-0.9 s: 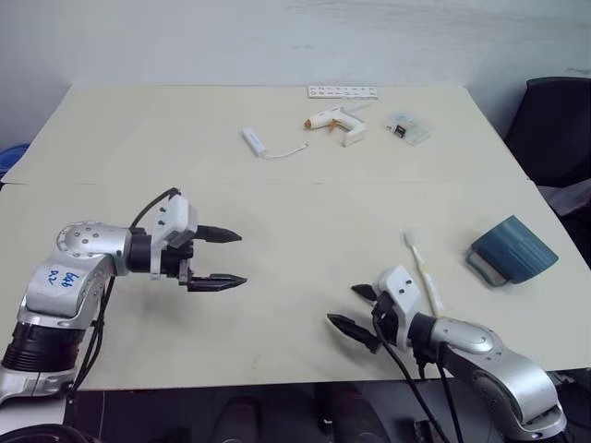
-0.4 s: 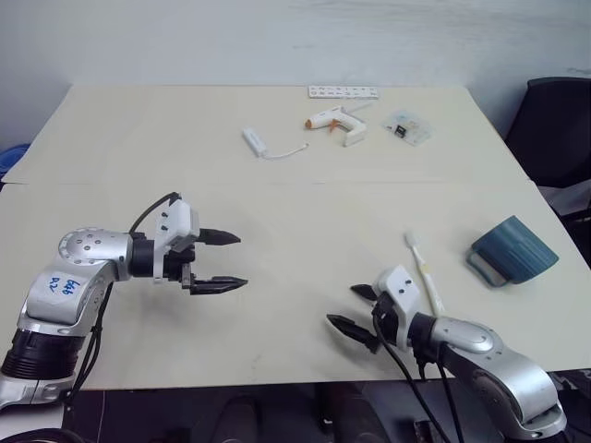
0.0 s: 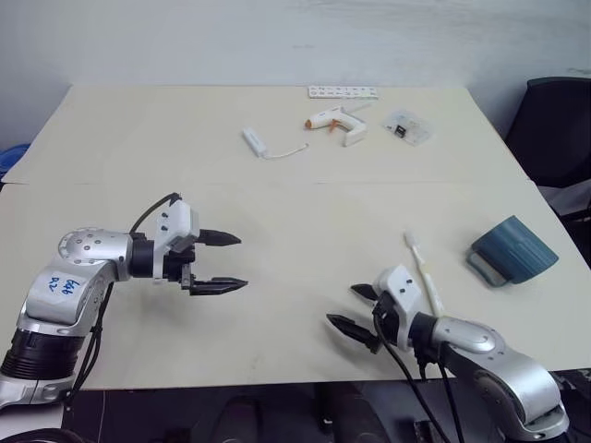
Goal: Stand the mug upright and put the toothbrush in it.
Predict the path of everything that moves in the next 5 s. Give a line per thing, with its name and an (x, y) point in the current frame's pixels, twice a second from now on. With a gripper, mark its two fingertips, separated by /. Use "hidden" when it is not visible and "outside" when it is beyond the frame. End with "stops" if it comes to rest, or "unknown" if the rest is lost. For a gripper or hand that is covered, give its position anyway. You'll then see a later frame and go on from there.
teal mug: (513, 251) (518, 253) (513, 250) (523, 246) (518, 251) (514, 252) (518, 254) (521, 252) (329, 195) (277, 183) (282, 188)
left gripper: (242, 241)/(248, 282) (249, 247)/(254, 291) (289, 246)/(288, 293) (291, 251)/(293, 300) (293, 239)/(295, 289) (291, 236)/(295, 285) (289, 234)/(294, 283) (287, 232)/(292, 281) (215, 213)/(238, 250) (196, 219)/(222, 255) (219, 233)/(240, 271)
right gripper: (326, 315)/(350, 287) (361, 296)/(392, 270) (453, 281)/(481, 256) (471, 281)/(494, 251) (477, 269)/(499, 249) (473, 262)/(489, 252) (475, 256)/(488, 246) (474, 249)/(486, 238) (300, 214)/(310, 203) (279, 216)/(293, 207) (332, 240)/(351, 229)

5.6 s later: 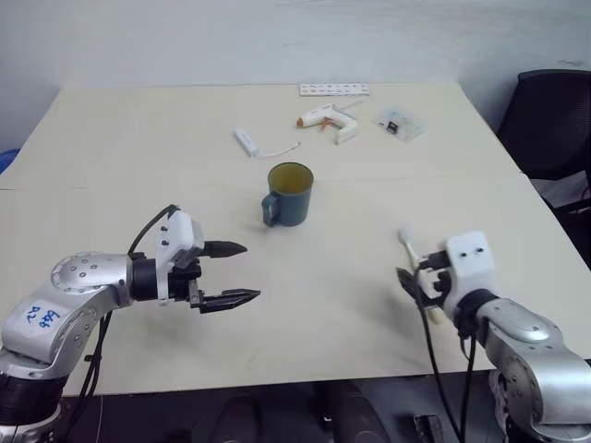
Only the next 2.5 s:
white and yellow toothbrush: (422, 275) (421, 274) (416, 257) (303, 124) (279, 140) (283, 166)
left gripper: (248, 249)/(261, 292) (257, 241)/(269, 284) (249, 238)/(263, 281) (200, 199)/(228, 232) (196, 196)/(225, 230) (197, 194)/(225, 228)
right gripper: (396, 268)/(420, 257) (404, 278)/(426, 269) (408, 256)/(416, 252) (296, 126)/(306, 124) (272, 131)/(291, 126) (274, 134)/(307, 126)

